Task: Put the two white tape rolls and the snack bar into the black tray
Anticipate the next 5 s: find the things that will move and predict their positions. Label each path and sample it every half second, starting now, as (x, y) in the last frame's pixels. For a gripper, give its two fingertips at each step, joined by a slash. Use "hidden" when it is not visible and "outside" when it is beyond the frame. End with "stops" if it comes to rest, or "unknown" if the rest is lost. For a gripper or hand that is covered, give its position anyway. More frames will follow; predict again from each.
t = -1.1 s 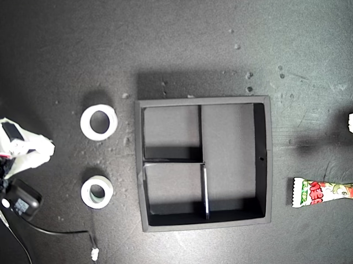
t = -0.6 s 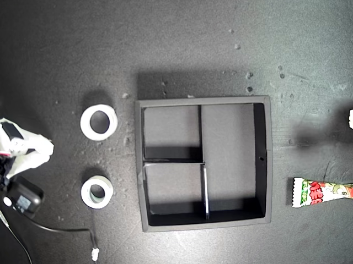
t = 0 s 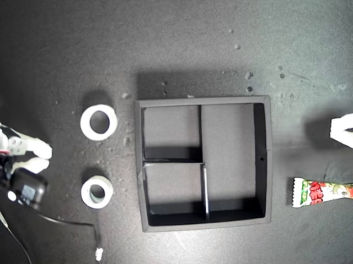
wide white tape roll: (99, 122) (99, 122) (99, 122) (99, 122) (91, 119) (125, 118) (163, 126) hidden hidden hidden (172, 133)
green wrapped snack bar: (347, 191) (347, 191) (347, 191) (347, 191) (347, 191) (347, 191) (347, 191) (347, 191) (347, 190) (347, 188) (336, 185)
robot's left gripper: (48, 154)/(49, 153) (72, 168)/(80, 156) (79, 148)/(90, 131) (85, 144)/(96, 129) (85, 133)/(89, 128) (110, 129)/(112, 128) (153, 141)/(155, 140) (159, 147)/(168, 138) (149, 142)/(161, 128) (79, 192)/(88, 179) (71, 214)/(79, 205)
robot's right gripper: (328, 134)/(328, 134) (328, 120)/(328, 120) (325, 121)/(325, 121) (323, 139)/(323, 139) (324, 125)/(324, 125) (332, 105)/(332, 105) (325, 169)/(325, 164) (333, 220)/(326, 191) (339, 218)/(337, 188) (342, 195)/(342, 192) (342, 175)/(343, 174)

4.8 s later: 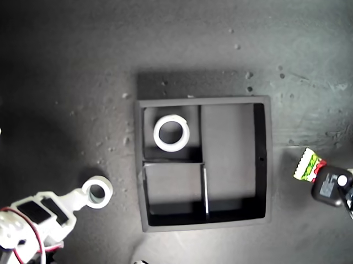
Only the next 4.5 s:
small white tape roll: (97, 192) (97, 192) (97, 192) (97, 192) (94, 190) (137, 201) (171, 195) stops
green wrapped snack bar: (347, 187) (318, 181) (288, 176) (258, 170) (247, 151) (237, 146) (232, 152) stops
robot's left gripper: (69, 210)/(78, 201) (72, 211)/(81, 203) (80, 208)/(89, 200) (86, 204)/(95, 195) (91, 199)/(92, 198) (121, 211)/(123, 210) (159, 206)/(160, 205) (157, 210)/(169, 202) (43, 171)/(43, 170) (55, 151)/(55, 150)
robot's right gripper: (347, 186)/(347, 184) (307, 152)/(308, 150) (293, 144)/(292, 142) (252, 182)/(250, 181) (238, 157)/(236, 157) (244, 162)/(230, 157) (288, 173)/(288, 172) (296, 144)/(296, 144) outside (352, 142)/(352, 142)

